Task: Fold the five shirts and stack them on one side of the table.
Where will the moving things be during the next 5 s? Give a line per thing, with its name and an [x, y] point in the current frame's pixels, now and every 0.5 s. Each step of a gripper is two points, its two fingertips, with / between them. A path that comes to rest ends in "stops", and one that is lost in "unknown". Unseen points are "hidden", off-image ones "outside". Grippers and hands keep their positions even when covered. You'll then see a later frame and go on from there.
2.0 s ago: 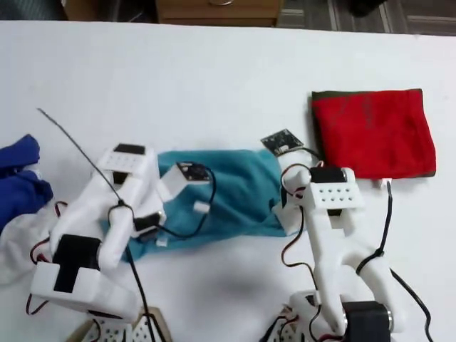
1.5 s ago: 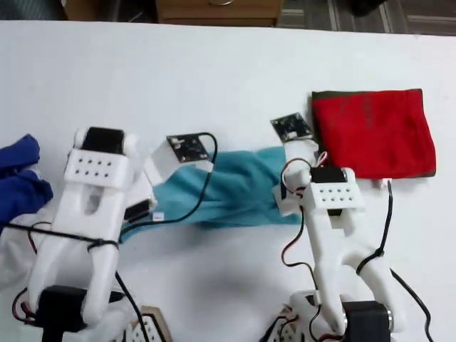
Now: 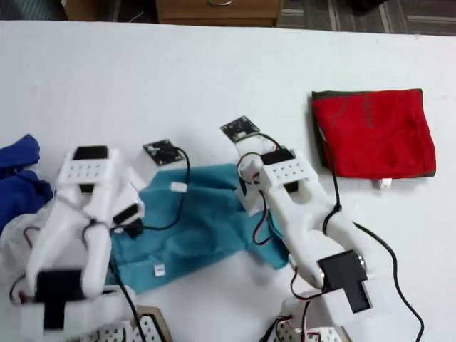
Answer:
teal shirt: [188, 224] [190, 207] [194, 175] [196, 174] [198, 174] [199, 174] [199, 174] [198, 175] [198, 177] stops
left gripper: [135, 239]/[112, 227] [142, 211]/[119, 200] [145, 168]/[124, 159] [145, 171]/[124, 162] [142, 195]/[120, 184] [147, 221]/[124, 210] [138, 224]/[117, 210] [134, 222]/[115, 209] [133, 235]/[116, 224] [129, 244]/[114, 233] [132, 246]/[123, 241]
right gripper: [247, 202]/[264, 194] [245, 179]/[262, 173] [247, 144]/[264, 140] [254, 139]/[272, 134] [267, 128]/[286, 123] [276, 129]/[298, 124] [278, 137]/[301, 130] [277, 141]/[300, 134] stops

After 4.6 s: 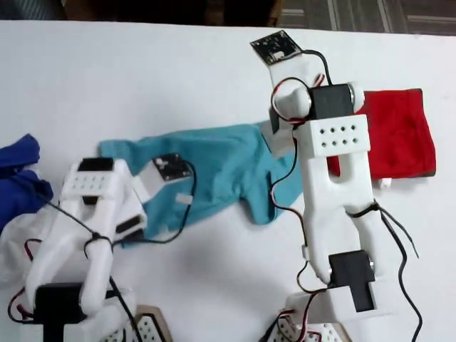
left gripper: [128, 245]/[114, 234] [133, 247]/[125, 242] [120, 236]/[114, 232] [108, 226]/[102, 222] stops
right gripper: [277, 141]/[300, 134] [277, 141]/[300, 134] [274, 162]/[295, 155] [271, 183]/[291, 175] [258, 194]/[278, 184] [257, 198]/[278, 189] [263, 201]/[284, 192] [269, 205]/[289, 196] [274, 210]/[294, 201] [266, 215]/[287, 205] [261, 221]/[282, 211]

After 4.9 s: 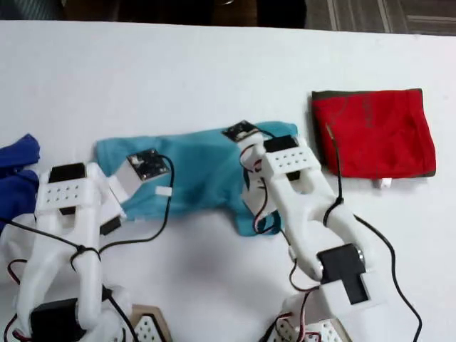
teal shirt: [199, 175] [199, 175] [199, 176] [200, 174] [201, 171] [200, 165] [200, 155] [203, 130] [204, 122] [209, 129] [222, 127]
left gripper: [108, 226]/[102, 222] [108, 226]/[102, 222] [108, 226]/[102, 222] [106, 220]/[100, 216] [104, 211]/[98, 208] [100, 192]/[94, 187] [91, 167]/[85, 161] [60, 120]/[53, 114] [38, 82]/[29, 76] [31, 76]/[22, 71] [30, 82]/[21, 77]
right gripper: [259, 222]/[280, 211] [271, 219]/[291, 210] [276, 222]/[286, 217] [286, 206]/[294, 203] [294, 187]/[301, 184] [299, 151]/[306, 147] [307, 111]/[316, 106] [332, 55]/[348, 47] [362, 46]/[380, 38] [381, 44]/[399, 36] [397, 37]/[413, 26]

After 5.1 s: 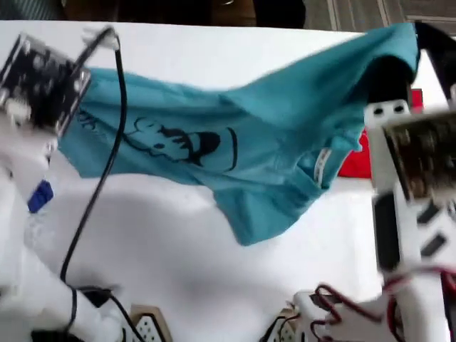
teal shirt: [224, 126] [219, 180] [238, 223] [234, 217] [226, 183] [219, 179] [216, 187] [215, 191] stops
left gripper: [31, 83]/[21, 79] [19, 132]/[9, 125] [11, 162]/[1, 152] [24, 157]/[14, 148] [82, 133]/[74, 127] [106, 114]/[99, 109] [119, 130]/[112, 126] [128, 143]/[116, 140] [135, 142]/[113, 140] [141, 148]/[113, 148] [132, 153]/[102, 155]
right gripper: [400, 35]/[416, 24] [403, 97]/[416, 88] [437, 193]/[450, 187] [425, 165]/[436, 159] [337, 62]/[348, 56] [305, 70]/[314, 66] [286, 101]/[294, 98] [282, 114]/[289, 111] stops

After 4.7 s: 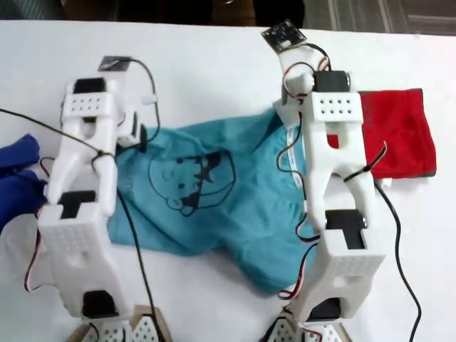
teal shirt: [214, 192] [212, 190] [210, 190] [210, 190] [211, 190] [211, 190] [212, 187] [218, 187] [225, 187] [232, 187] [234, 221]
left gripper: [144, 153]/[114, 154] [125, 152]/[95, 155] [110, 152]/[82, 157] [115, 159]/[90, 164] [125, 152]/[106, 157] [118, 148]/[111, 150] [104, 133]/[97, 135] [75, 141]/[67, 144] [46, 149]/[38, 152] [17, 157]/[9, 161] [17, 177]/[9, 182]
right gripper: [285, 115]/[292, 112] [285, 115]/[292, 112] [285, 115]/[292, 112] [285, 115]/[292, 112] [285, 115]/[292, 112] [285, 115]/[292, 112] [283, 103]/[290, 99] [330, 109]/[341, 103] [378, 115]/[391, 106] [425, 121]/[442, 110] [443, 189]/[451, 181]

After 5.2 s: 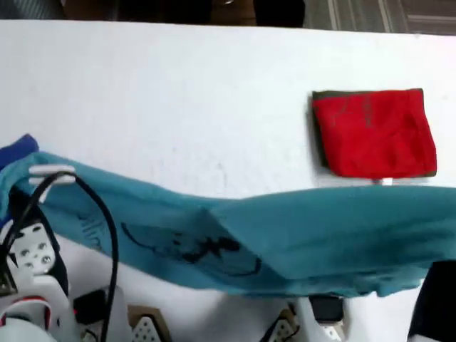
teal shirt: [235, 235] [217, 183] [210, 166] [210, 174] [210, 181] [209, 189] [208, 195] [209, 198] stops
left gripper: [17, 185]/[9, 191] [66, 136]/[57, 139] [92, 119]/[84, 120] [104, 125]/[97, 125] [110, 137]/[102, 137] [106, 159]/[98, 158] [104, 193]/[97, 192] [106, 217]/[98, 215] [110, 229]/[97, 225] [108, 214]/[84, 206] [102, 187]/[68, 175]
right gripper: [450, 217]/[455, 209] [354, 90]/[362, 84] [304, 56]/[314, 51] [287, 84]/[295, 81] [278, 108]/[286, 105] [284, 124]/[291, 121] [290, 177]/[298, 173] [296, 219]/[303, 215] [295, 238]/[304, 233] [299, 234]/[315, 223] [306, 218]/[331, 200]

